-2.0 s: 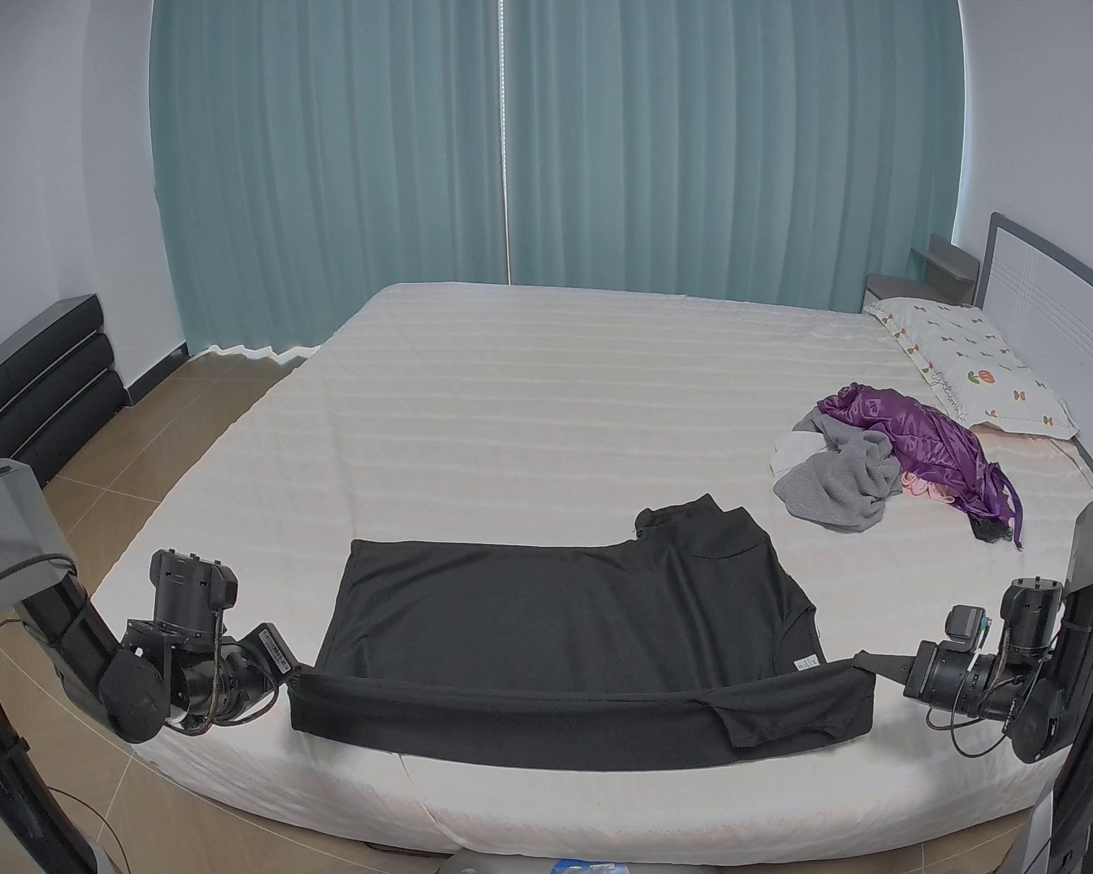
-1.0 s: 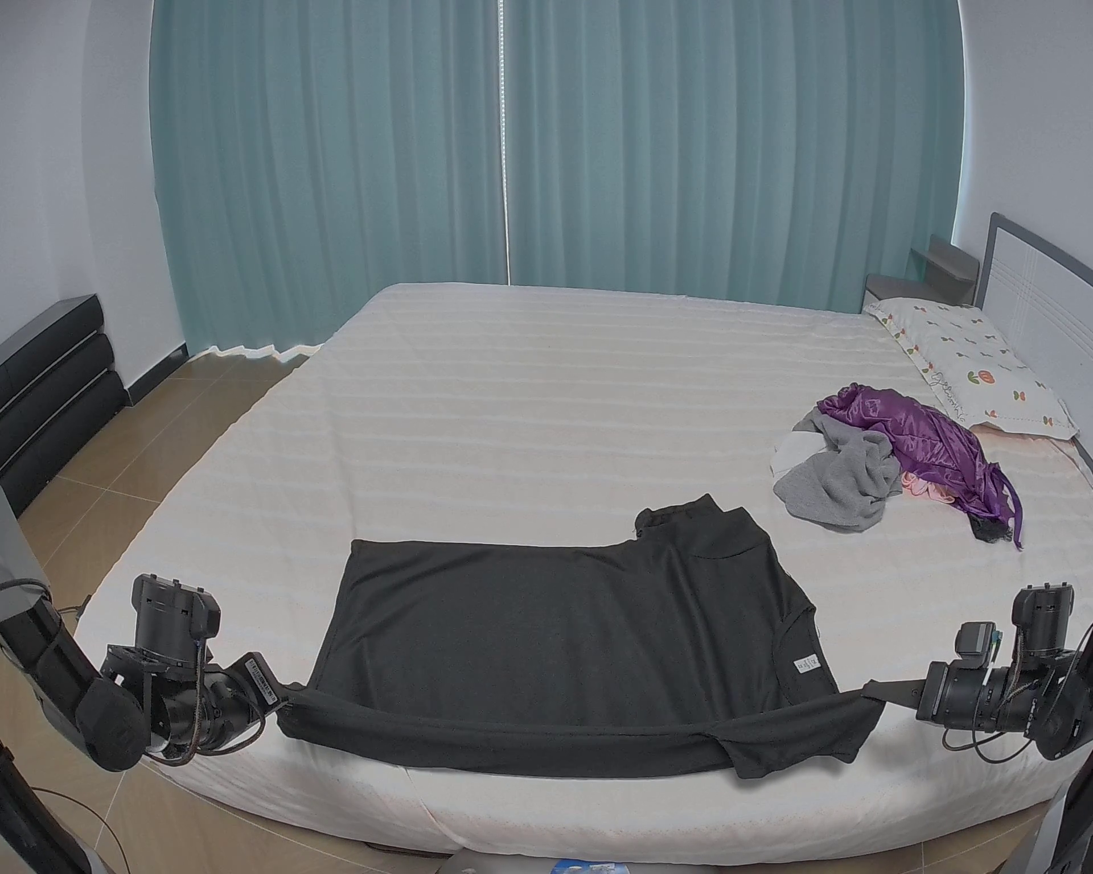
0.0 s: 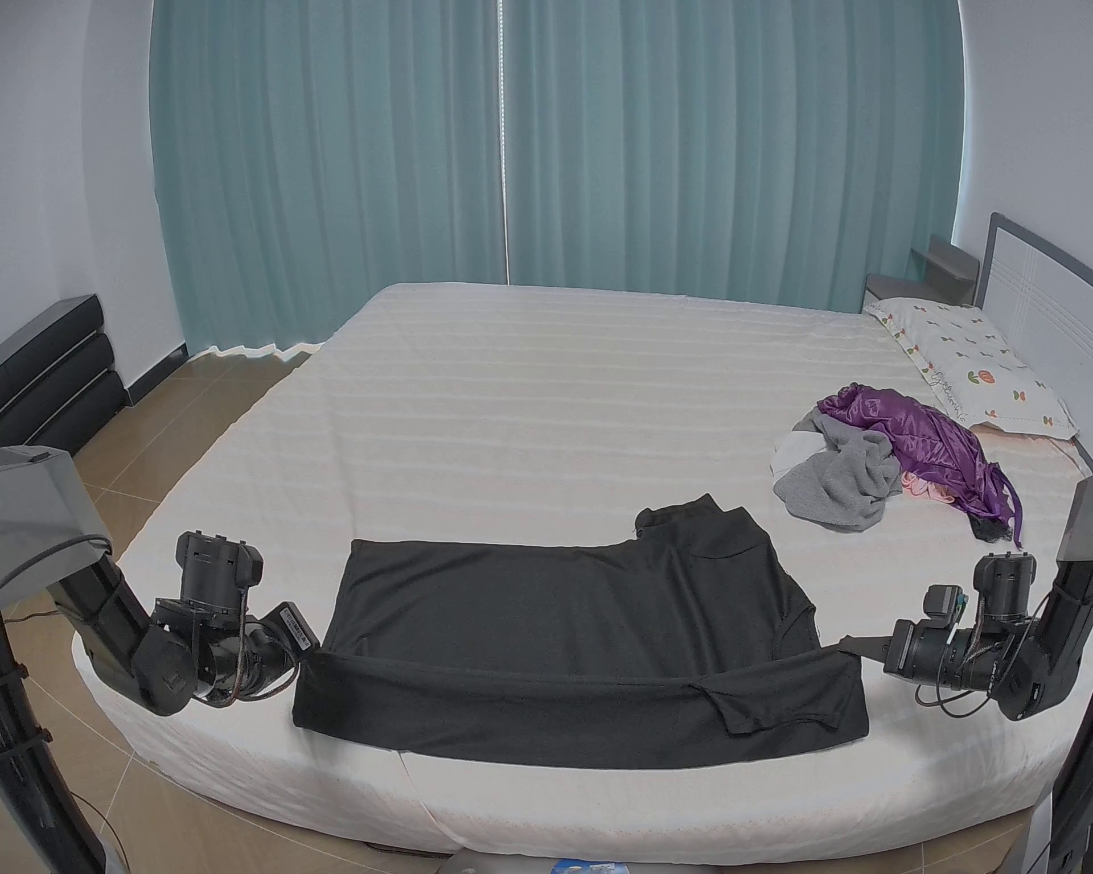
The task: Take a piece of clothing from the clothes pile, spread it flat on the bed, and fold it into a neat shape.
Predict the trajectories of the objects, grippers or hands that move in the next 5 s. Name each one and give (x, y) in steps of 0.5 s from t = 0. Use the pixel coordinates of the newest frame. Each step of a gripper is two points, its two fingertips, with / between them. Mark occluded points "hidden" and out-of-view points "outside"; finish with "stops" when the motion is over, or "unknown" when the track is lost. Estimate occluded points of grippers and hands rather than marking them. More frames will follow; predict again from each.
robot's left gripper: (299, 646)/(303, 643) (312, 641)/(315, 639) (321, 647)/(324, 645) (326, 651)/(329, 648) (307, 668)/(353, 634) (276, 651)/(327, 605) (305, 564)/(351, 516) (333, 531)/(377, 488) (346, 546)/(388, 505) (352, 548)/(389, 513) (351, 529)/(353, 527)
robot's right gripper: (843, 645)/(845, 645) (828, 634)/(830, 635) (821, 636)/(823, 637) (812, 641)/(814, 642) (793, 638)/(825, 656) (804, 606)/(828, 642) (804, 598)/(826, 636) (799, 606)/(822, 643) stops

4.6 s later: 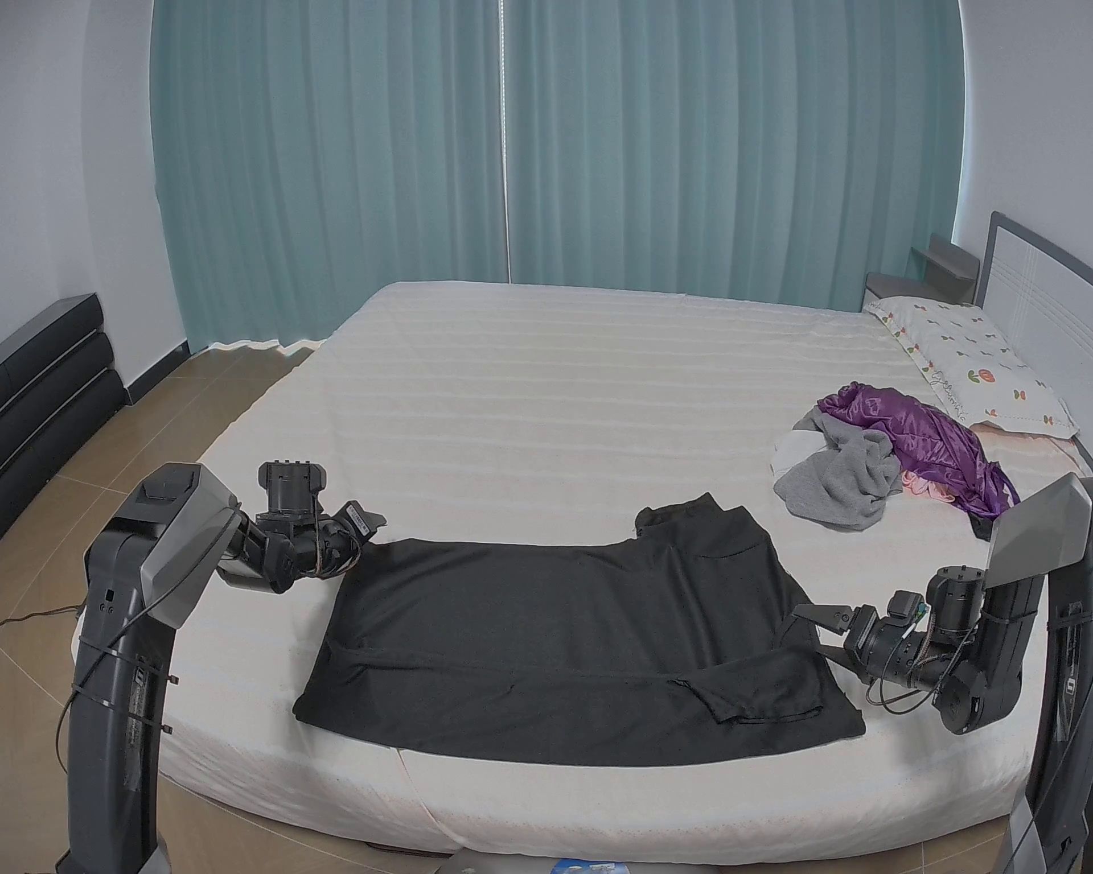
robot's left gripper: (358, 543)/(382, 520) (347, 528)/(349, 526) (345, 527)/(348, 525) (346, 530)/(348, 528) (345, 532)/(348, 530) (346, 533)/(348, 531) (346, 533)/(348, 530) (345, 526)/(347, 523) (337, 516)/(339, 514) (322, 500)/(325, 498) (318, 498)/(321, 495)
robot's right gripper: (798, 611)/(821, 648) (798, 611)/(821, 648) (799, 605)/(824, 642) (764, 544)/(801, 580) (736, 503)/(781, 530) (730, 502)/(772, 530) (753, 521)/(755, 523) (764, 518)/(767, 520) (784, 507)/(787, 509) (793, 495)/(795, 497) (802, 492)/(804, 494)

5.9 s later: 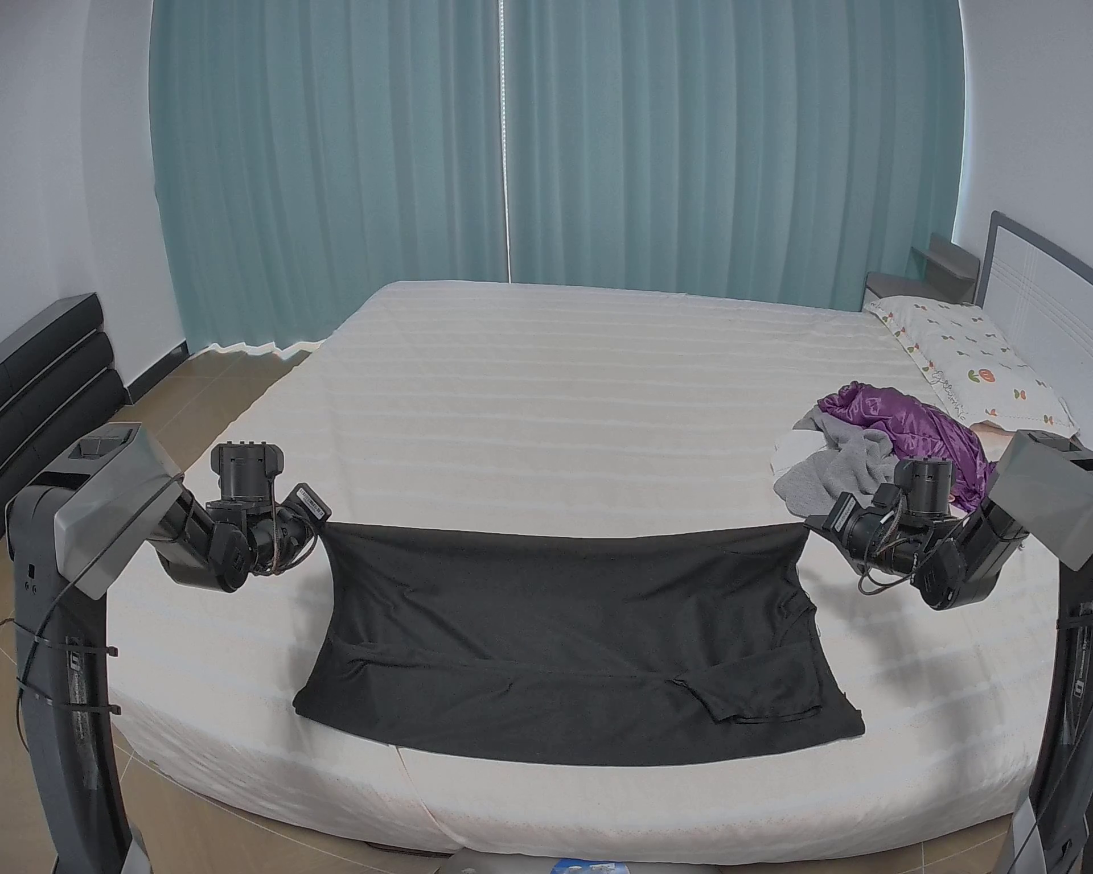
black T-shirt: (576, 642) (576, 660) (579, 671) stops
robot's left gripper: (315, 521)/(317, 518) (312, 553)/(314, 550) (309, 594)/(311, 591) (310, 627)/(316, 621) (294, 604)/(341, 557) (318, 589)/(369, 553) (331, 576)/(334, 574) (322, 567)/(324, 565) stops
robot's right gripper: (809, 523)/(811, 525) (818, 563)/(820, 565) (828, 609)/(830, 611) (818, 634)/(829, 640) (794, 580)/(829, 617) (779, 581)/(814, 617) (779, 583)/(814, 620) (782, 579)/(818, 616) (777, 570)/(816, 605) (798, 584)/(801, 587) (800, 576)/(809, 586)

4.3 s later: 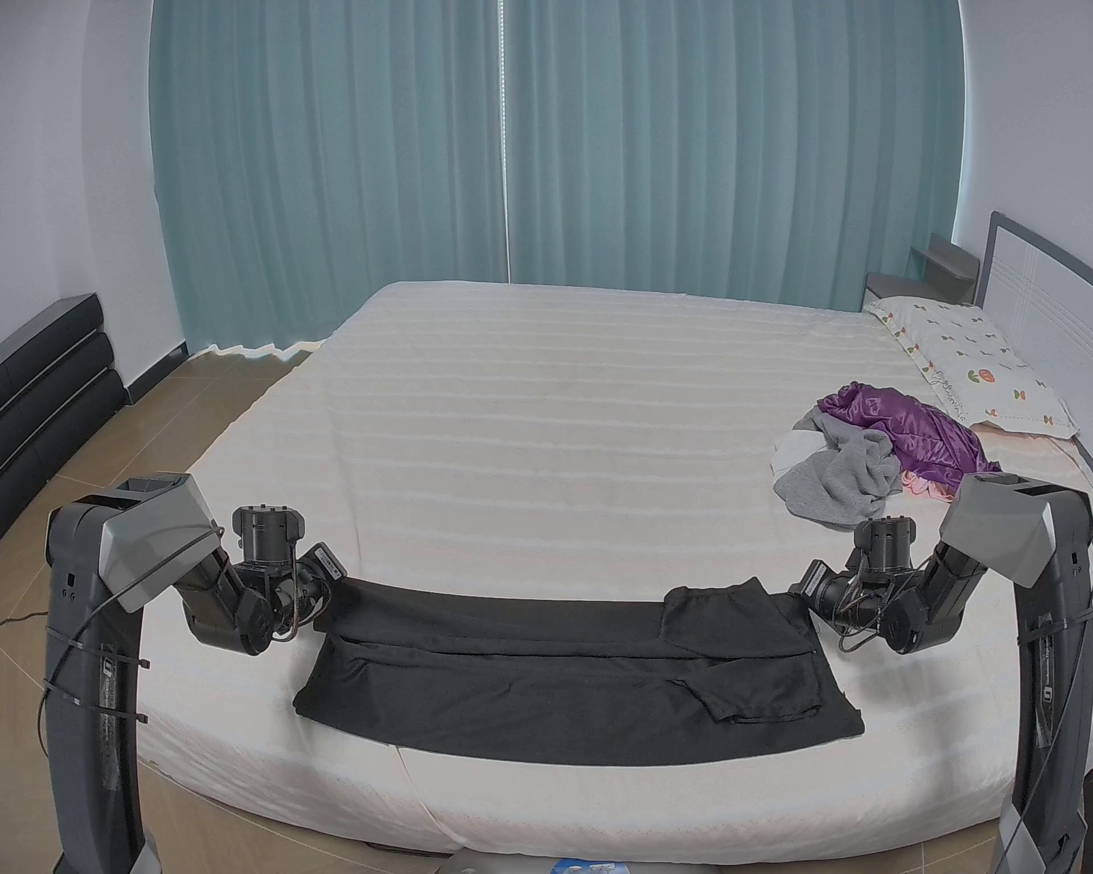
black T-shirt: (579, 671) (580, 670) (581, 669) (581, 662) (581, 645) stops
robot's left gripper: (323, 570)/(326, 568) (323, 570)/(326, 568) (301, 592)/(344, 549) (293, 639)/(335, 586) (299, 671)/(343, 619) (295, 683)/(349, 641) (314, 662)/(327, 653) (315, 661)/(318, 659) (315, 661)/(318, 658) (304, 655)/(308, 652) (297, 663)/(300, 661)
robot's right gripper: (792, 590)/(797, 594) (803, 581)/(805, 584) (794, 557)/(828, 600) (814, 592)/(843, 645) (812, 615)/(840, 669) (806, 625)/(835, 677) (804, 644)/(839, 693) (803, 662)/(845, 708) (800, 672)/(818, 690) (817, 676)/(820, 679) (826, 687)/(828, 689)

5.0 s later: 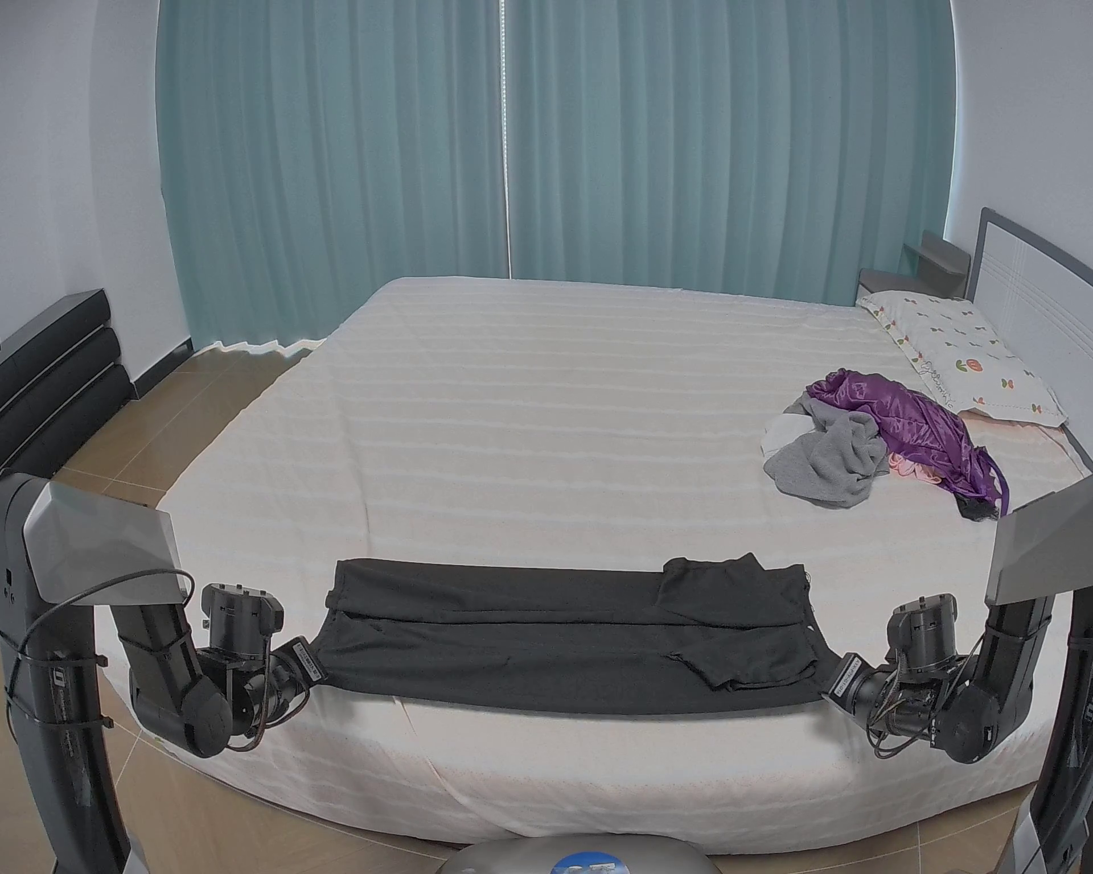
black T-shirt: (579, 637) (580, 642) (580, 648) (581, 674) (581, 695) stops
robot's left gripper: (297, 663)/(300, 661) (289, 687)/(316, 674) (271, 669)/(327, 630) (278, 650)/(330, 606) (304, 665)/(359, 631) (321, 677)/(358, 660) (322, 675)/(325, 674) (323, 674)/(326, 672) (323, 674)/(326, 673) (316, 672)/(319, 670) (306, 678)/(330, 666)
robot's right gripper: (826, 687)/(828, 689) (809, 696)/(840, 717) (841, 622)/(884, 665) (844, 609)/(882, 657) (831, 623)/(869, 669) (824, 635)/(863, 680) (810, 632)/(849, 675) (780, 651)/(824, 679) (782, 671)/(817, 693) (811, 678)/(813, 680) (809, 675)/(819, 682)

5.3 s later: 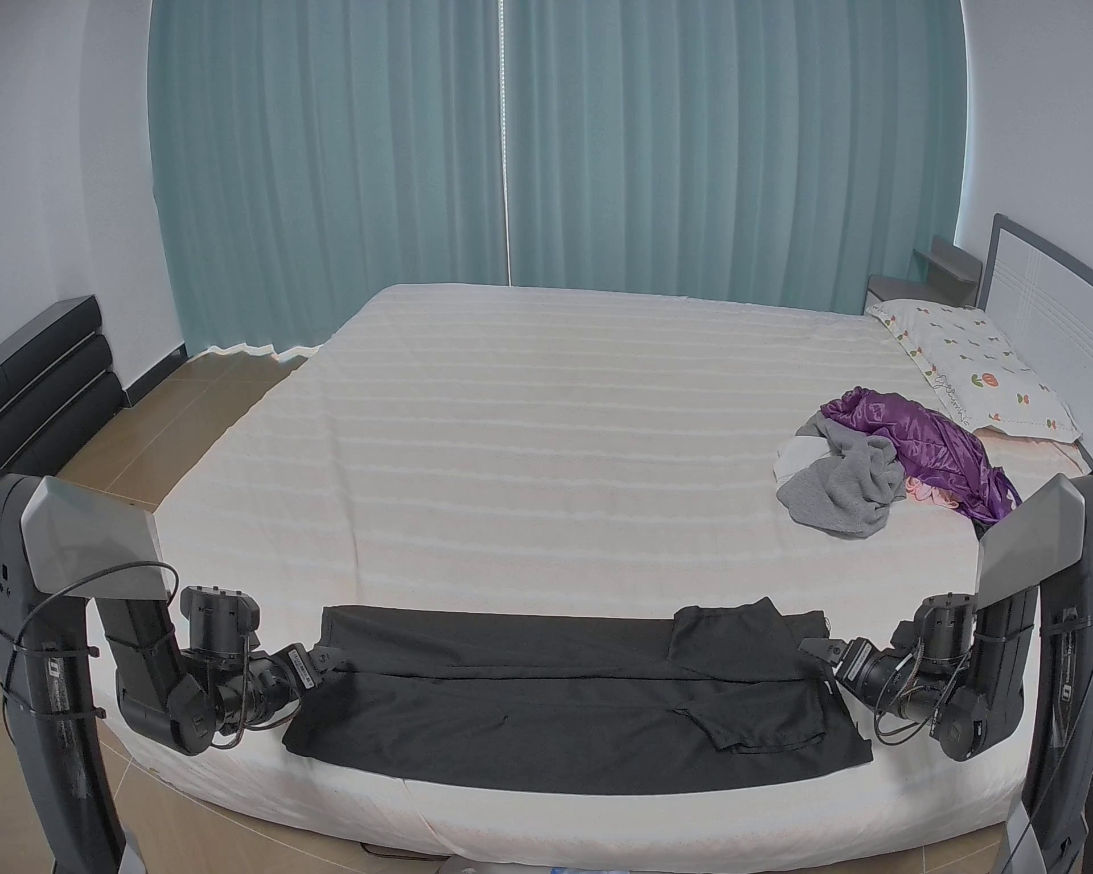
robot's left gripper: (282, 684)/(339, 654) (297, 661)/(345, 626) (312, 663)/(315, 661) (300, 668)/(323, 654) (298, 656)/(349, 620) (304, 655)/(362, 637) (300, 665)/(360, 653) (307, 665)/(367, 654) (313, 672)/(374, 662) (307, 666)/(369, 656) (338, 669)/(353, 667)
robot's right gripper: (806, 646)/(844, 680) (818, 627)/(850, 669) (817, 630)/(849, 672) (816, 632)/(849, 675) (816, 632)/(844, 679) (814, 634)/(842, 681) stops

